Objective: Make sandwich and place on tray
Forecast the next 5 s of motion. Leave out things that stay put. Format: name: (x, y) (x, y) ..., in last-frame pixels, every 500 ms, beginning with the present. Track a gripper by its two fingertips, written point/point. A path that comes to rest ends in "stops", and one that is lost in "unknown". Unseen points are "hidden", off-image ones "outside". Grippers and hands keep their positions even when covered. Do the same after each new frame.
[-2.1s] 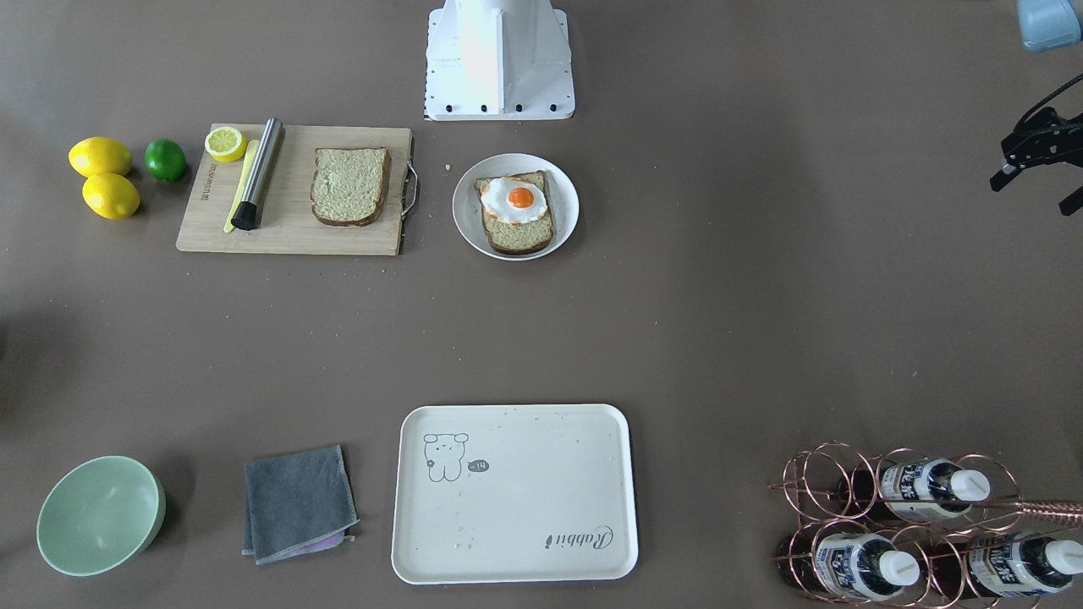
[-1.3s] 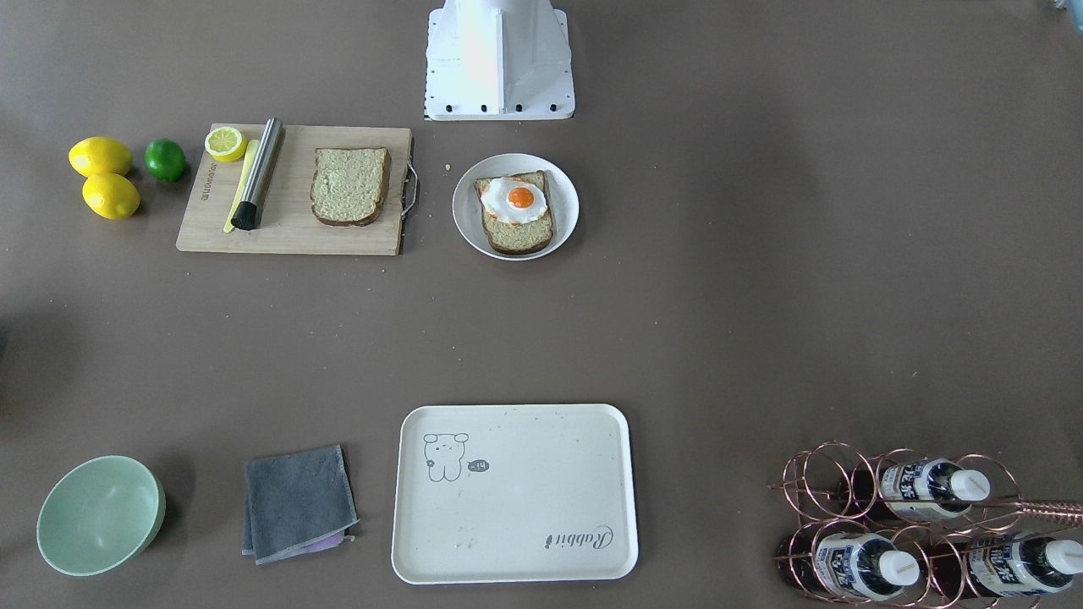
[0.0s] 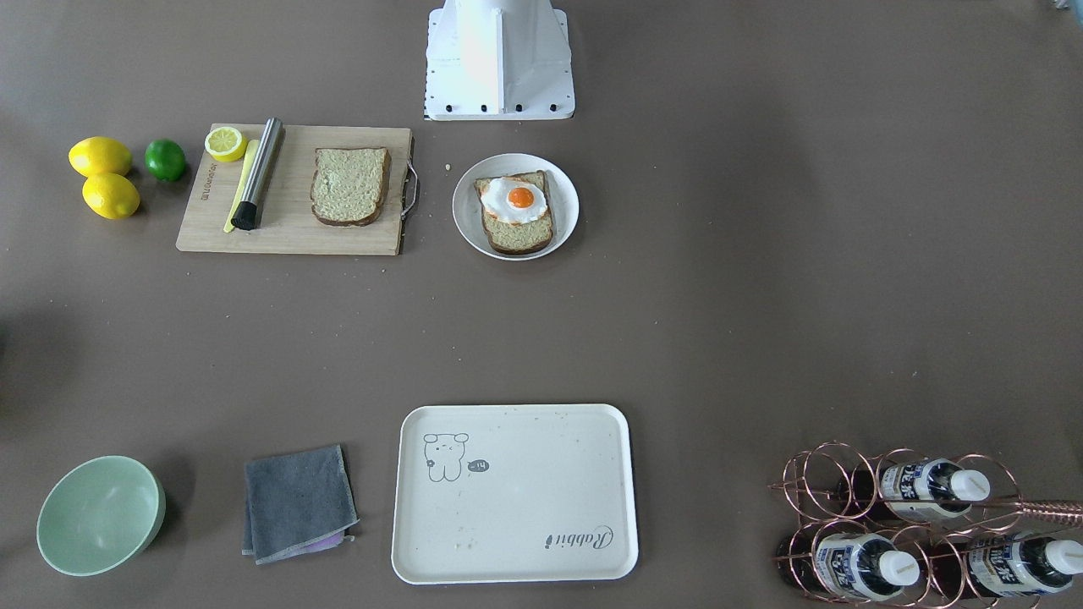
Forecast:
plain bread slice: (350, 184) (350, 184) (350, 184) (350, 184) (350, 184) (350, 184) (350, 184) (371, 186) (422, 190) (472, 194) (499, 197)
robot's right gripper: outside outside (93, 183)/(34, 199) (260, 188)/(209, 198) (319, 193)/(277, 199) (332, 196)/(296, 201) (335, 200)/(306, 204) (327, 199)/(321, 200) (346, 184)/(343, 185) (416, 174)/(414, 175) (478, 187)/(450, 193)

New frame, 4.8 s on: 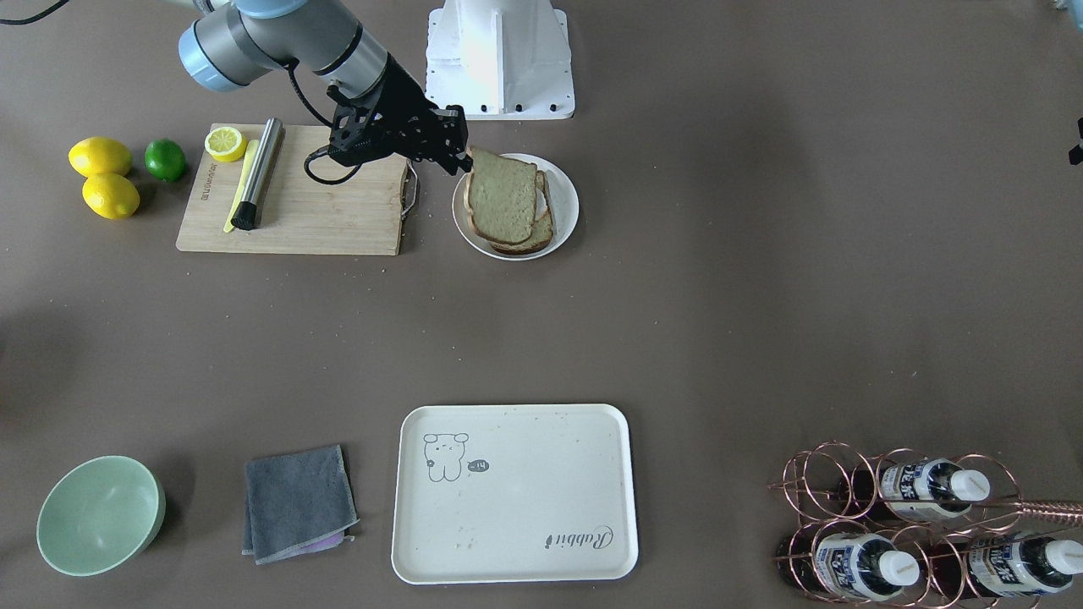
plain bread slice: (501, 196) (497, 199) (496, 200) (496, 200) (496, 200) (496, 200) (492, 197) (493, 212) (503, 252) (501, 365) (501, 442)
round white plate: (516, 206) (516, 206) (516, 206) (516, 206) (516, 206) (516, 206) (513, 204) (515, 218) (527, 259) (530, 369) (531, 443)
bread slice with fried egg: (516, 211) (516, 211) (516, 211) (516, 211) (516, 211) (516, 211) (513, 209) (515, 223) (529, 264) (532, 373) (533, 446)
robot's left gripper: outside/(1071, 160) outside/(1037, 175) (901, 219)/(845, 212) (693, 212)/(643, 206) (614, 212)/(574, 207) (592, 209)/(562, 206) (580, 210)/(559, 207) (566, 210)/(565, 210) (587, 249)/(586, 249) (602, 353)/(601, 353) (587, 428)/(586, 428)
robot's right gripper: (464, 181)/(457, 183) (468, 195)/(425, 203) (381, 230)/(332, 238) (223, 255)/(170, 266) (104, 242)/(48, 255) (65, 233)/(10, 246) (56, 230)/(0, 242) (53, 226)/outside stops

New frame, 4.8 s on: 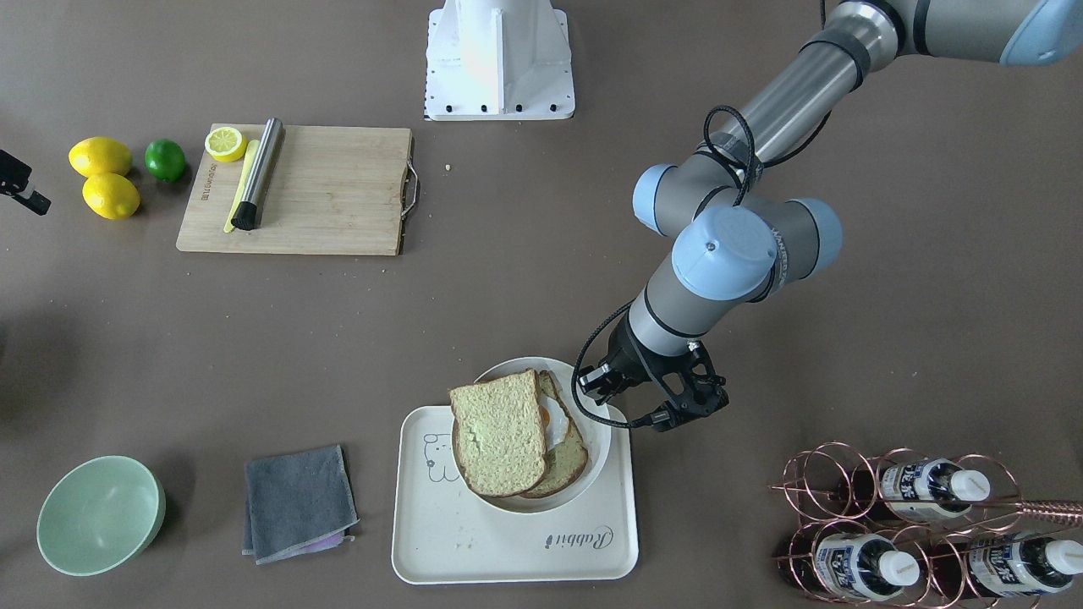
plain bread slice: (499, 433) (504, 455) (509, 477) (513, 492) stops
round white plate: (531, 435) (531, 453) (530, 471) (530, 484) stops
bread slice with fried egg: (533, 438) (532, 456) (532, 473) (531, 485) stops
robot's left gripper: (595, 405)/(594, 405) (588, 446)/(586, 447) (634, 428)/(589, 442) (744, 365)/(682, 371) (925, 292)/(849, 285) outside/(1012, 212) outside outside outside stops
robot's right gripper: (48, 221)/outside (49, 222)/outside (46, 220)/outside (34, 221)/outside outside outside outside outside stops

